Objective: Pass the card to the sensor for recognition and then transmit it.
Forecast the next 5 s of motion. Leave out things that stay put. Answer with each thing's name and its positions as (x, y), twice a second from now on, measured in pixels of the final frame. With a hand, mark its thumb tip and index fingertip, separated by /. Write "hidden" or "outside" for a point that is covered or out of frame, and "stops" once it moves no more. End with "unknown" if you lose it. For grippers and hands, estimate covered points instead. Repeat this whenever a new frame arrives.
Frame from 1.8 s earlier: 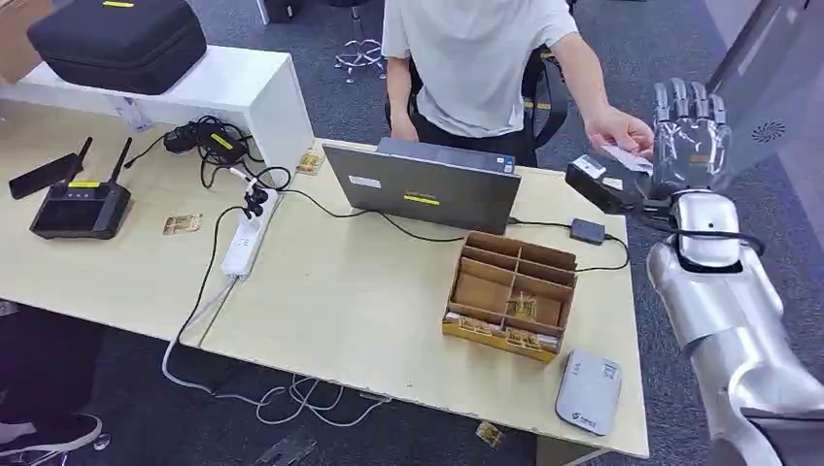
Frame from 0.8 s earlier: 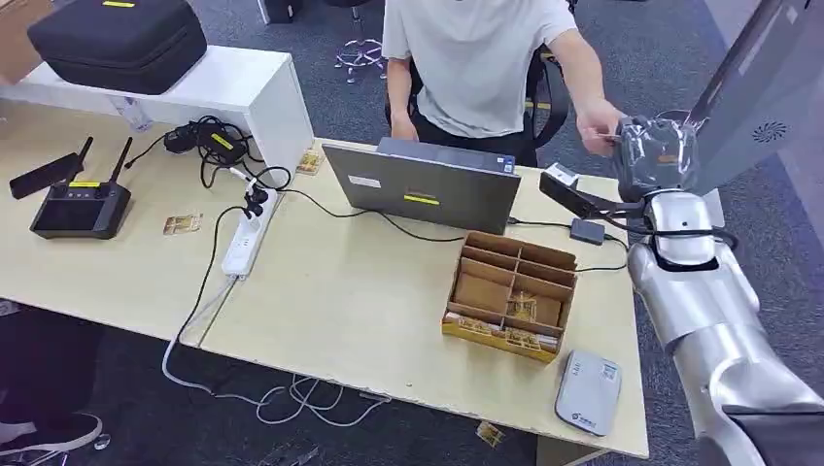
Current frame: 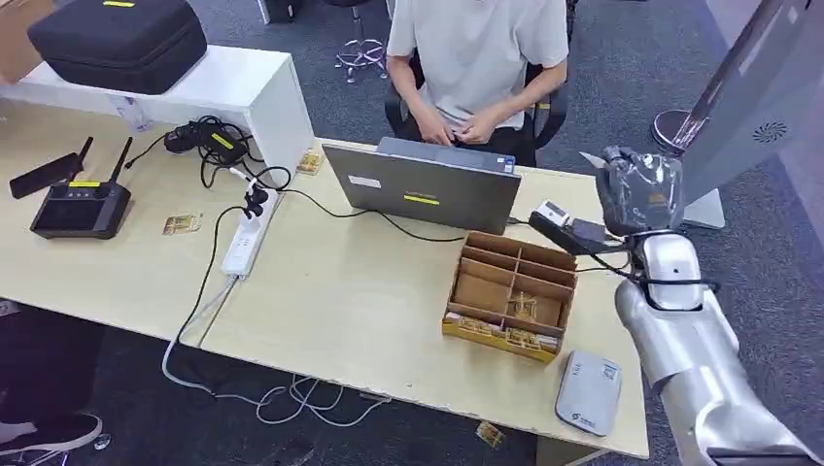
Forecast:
white card: (600, 163) (616, 249) (629, 321) (625, 340) (621, 359) (618, 366) (615, 322) (626, 223) (589, 190) (551, 157) (539, 191)
robot hand: (603, 170)/(610, 157) (614, 254)/(622, 242) (623, 326)/(630, 314) (621, 346)/(628, 335) (618, 365)/(626, 356) (616, 373)/(624, 363) (615, 330)/(623, 321) (632, 228)/(644, 212) (625, 191)/(641, 146) (618, 154)/(639, 80) (578, 201)/(601, 120)
human hand on the left: (452, 134)/(449, 144) (445, 122)/(445, 130) (441, 112)/(442, 119) (443, 113)/(444, 119) (445, 113)/(445, 120) (447, 114)/(447, 121) (450, 115)/(447, 123) (449, 125)/(443, 134) (443, 131)/(436, 140) stops
human hand on the right: (458, 129)/(460, 139) (451, 121)/(451, 131) (446, 115)/(445, 125) (448, 116)/(447, 126) (450, 116)/(449, 127) (456, 115)/(454, 125) (476, 105)/(469, 115) (529, 130)/(539, 148) (540, 138)/(550, 152) (551, 145)/(561, 157) (528, 175)/(537, 184)

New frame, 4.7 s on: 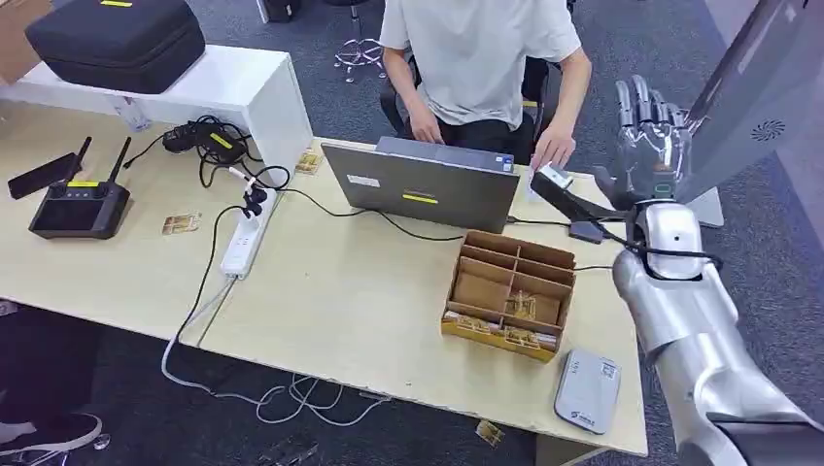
robot hand: (599, 169)/(621, 82) (582, 243)/(607, 168) (582, 313)/(606, 247) (567, 333)/(584, 266) (551, 354)/(561, 285) (531, 364)/(533, 297) (527, 370)/(525, 304) (534, 366)/(533, 299) (537, 366)/(538, 300) (534, 366)/(533, 299) (529, 360)/(528, 296)
human hand on the left: (440, 138)/(434, 147) (442, 136)/(435, 145) (444, 133)/(438, 143) (449, 125)/(444, 135) (454, 117)/(450, 128) (454, 116)/(449, 129) (451, 113)/(447, 126) stops
human hand on the right: (533, 167)/(541, 179) (529, 169)/(537, 181) (518, 153)/(523, 170) (488, 137)/(487, 153) (457, 120)/(450, 135) (448, 118)/(440, 133) (450, 114)/(439, 129) (451, 111)/(438, 128) (452, 108)/(438, 126) stops

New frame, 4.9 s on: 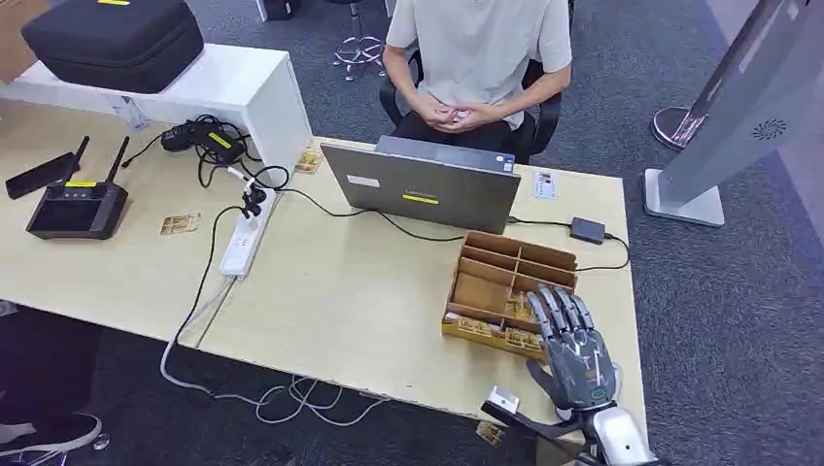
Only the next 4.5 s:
white card: (545, 185) (545, 185) (545, 185) (545, 185) (545, 185) (545, 185) (545, 185) (545, 185) (559, 188) (581, 193)
gold card: (521, 340) (521, 340) (519, 339) (523, 300) (532, 207) (559, 85) (579, 107) (550, 154) (541, 183) (552, 185)
robot hand: (530, 362)/(530, 293) (523, 353)/(520, 305) (524, 346)/(520, 332) (527, 304)/(525, 287) (536, 209)/(539, 185) (558, 88)/(566, 62) (582, 115)/(588, 97) (625, 152)/(640, 102) (651, 174)/(671, 106) outside
human hand on the left: (455, 109)/(452, 121) (455, 111)/(451, 122) (456, 111)/(452, 122) (452, 116)/(447, 127) (449, 130)/(443, 138) (447, 134)/(439, 143) (445, 134)/(439, 143) (446, 135)/(439, 144) (450, 137)/(442, 145) (456, 139)/(447, 147)
human hand on the right: (455, 106)/(439, 126) (455, 107)/(438, 126) (456, 107)/(439, 126) (463, 115)/(451, 127) (532, 153)/(548, 169) (541, 106)/(555, 126) (570, 100)/(570, 127) (542, 146)/(549, 163) (534, 171)/(541, 186) (546, 167)/(550, 188)

